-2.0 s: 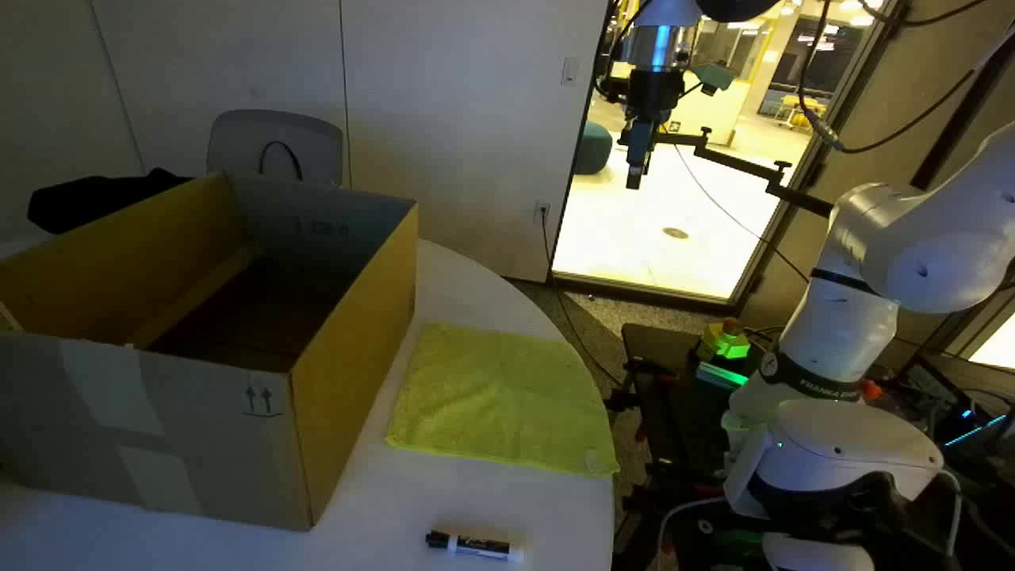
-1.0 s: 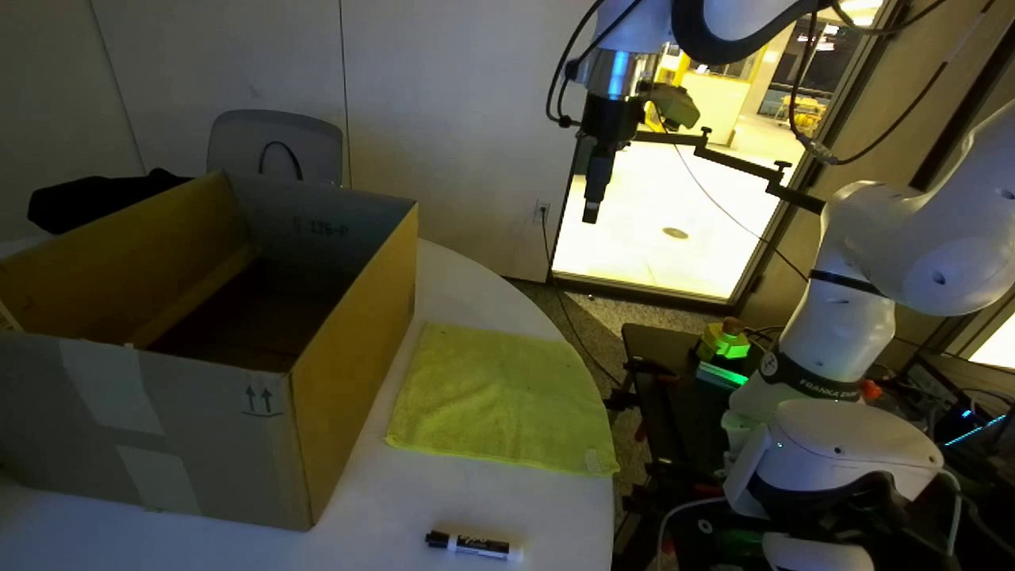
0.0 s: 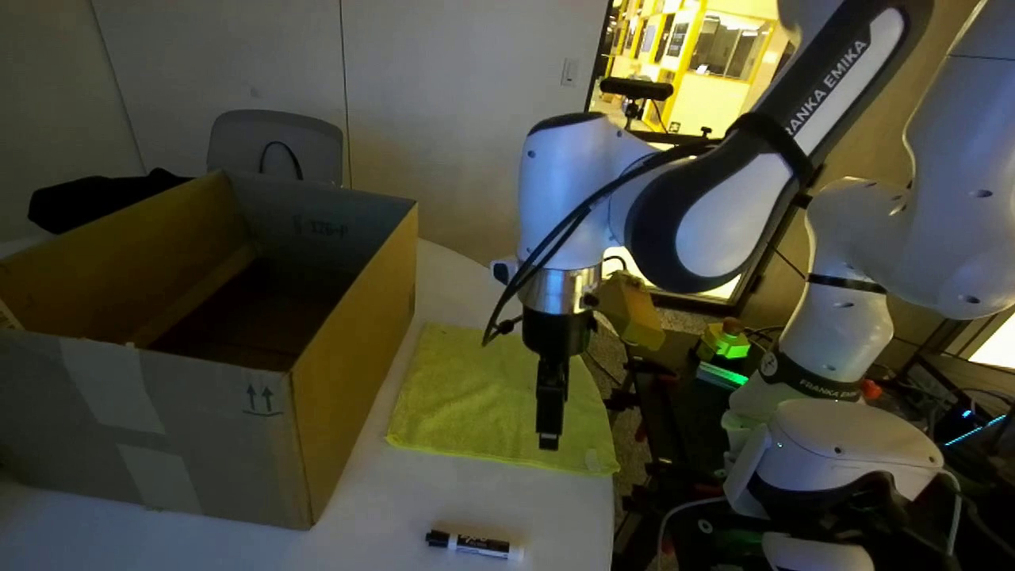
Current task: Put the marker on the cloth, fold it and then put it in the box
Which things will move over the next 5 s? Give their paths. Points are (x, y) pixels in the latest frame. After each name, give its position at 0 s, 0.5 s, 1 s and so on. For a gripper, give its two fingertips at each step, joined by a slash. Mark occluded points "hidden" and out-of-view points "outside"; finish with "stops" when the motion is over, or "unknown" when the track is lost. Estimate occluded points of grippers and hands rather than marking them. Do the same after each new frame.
black and white marker: (474, 546) (474, 546) (474, 546) (474, 546) (477, 538) (482, 527) (491, 465) (497, 395) (503, 378) stops
gripper: (551, 395)/(548, 443) (531, 474)/(534, 540) (491, 520)/outside (467, 528)/outside (460, 542)/outside (469, 534)/(469, 549) (476, 459)/(476, 471) (487, 388)/(486, 398) (494, 364)/(492, 373) (497, 369)/(495, 377) (497, 356)/(490, 382)

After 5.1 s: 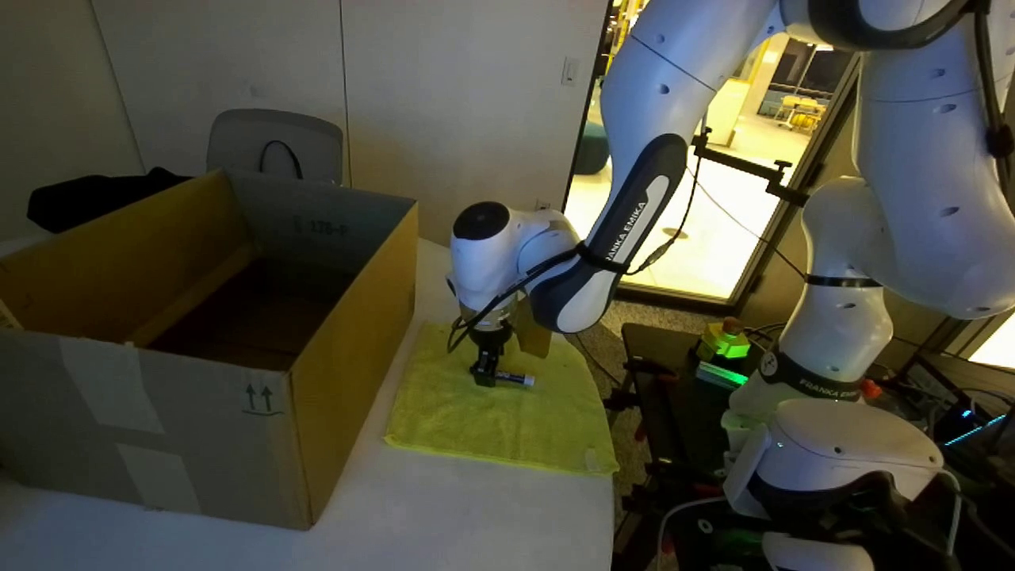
yellow cloth: (498, 400) (498, 400) (498, 400) (498, 400) (498, 400) (497, 399) (495, 398) (499, 385) (505, 367) stops
gripper: (497, 354)/(489, 383) (499, 348)/(487, 388) (513, 408)/(509, 453) (524, 435)/(528, 482) (528, 441)/(532, 487) (524, 450)/(527, 479) (520, 448)/(520, 449) (518, 391)/(518, 393) (535, 340)/(534, 341) (549, 340)/(543, 346) (567, 335)/(547, 352)

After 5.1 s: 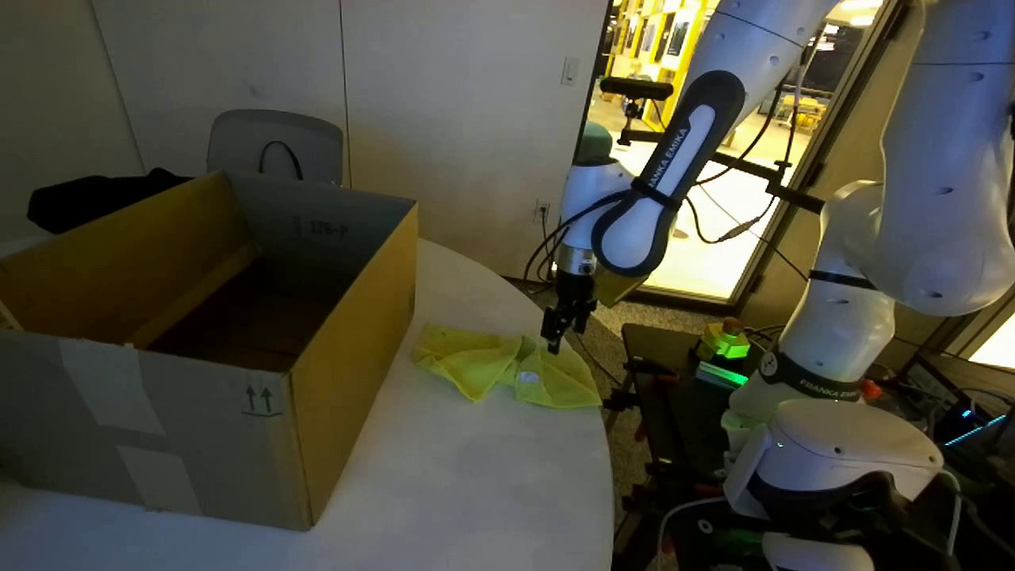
yellow cloth: (506, 366) (506, 366) (506, 366) (506, 366) (507, 366) (507, 365) (498, 360) (482, 350) (472, 357) (464, 362) (460, 359)
gripper: (576, 332)/(553, 352) (590, 333)/(571, 352) (590, 350)/(584, 374) (588, 365)/(588, 393) (589, 379)/(589, 392) (590, 381)/(590, 381) (561, 339)/(561, 339) (529, 297)/(529, 297) (506, 326)/(506, 327) (470, 363)/(470, 363) (457, 379)/(454, 383)

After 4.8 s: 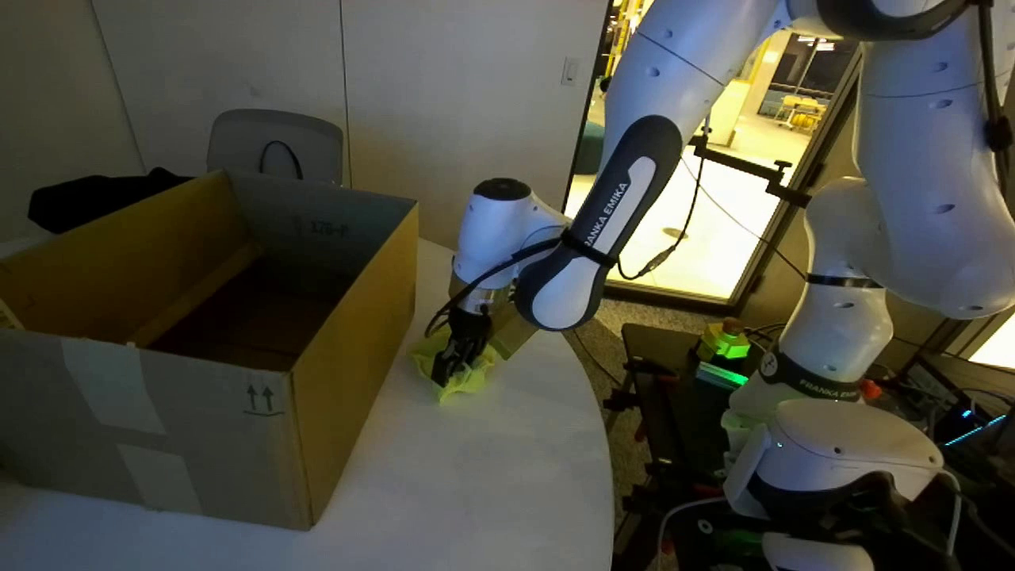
yellow cloth: (460, 358) (460, 360) (465, 358) (466, 360) (466, 360) (465, 360) (462, 354) (462, 349) (463, 346) (466, 318) (450, 251)
gripper: (459, 375)/(458, 376) (460, 376)/(446, 391) (487, 348)/(469, 380) (490, 315)/(484, 351) (481, 325)/(496, 365) (465, 335)/(488, 369) (452, 343)/(473, 375) (454, 348)/(468, 369) (461, 355)/(464, 360) (467, 334)/(467, 334) (452, 247)/(452, 247)

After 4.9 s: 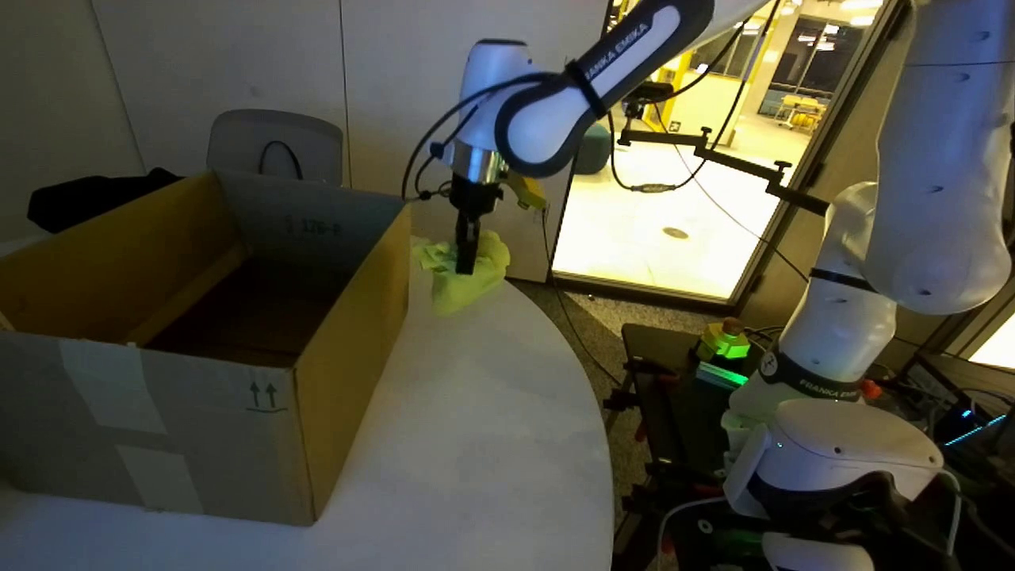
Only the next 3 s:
yellow cloth: (463, 268) (412, 204) (298, 206) (260, 272) (276, 352) stops
gripper: (460, 272)/(460, 272) (400, 201)/(400, 201) (281, 210)/(281, 210) (258, 261)/(242, 266) (300, 240)/(259, 265) (376, 169)/(338, 192) (480, 179)/(457, 198)

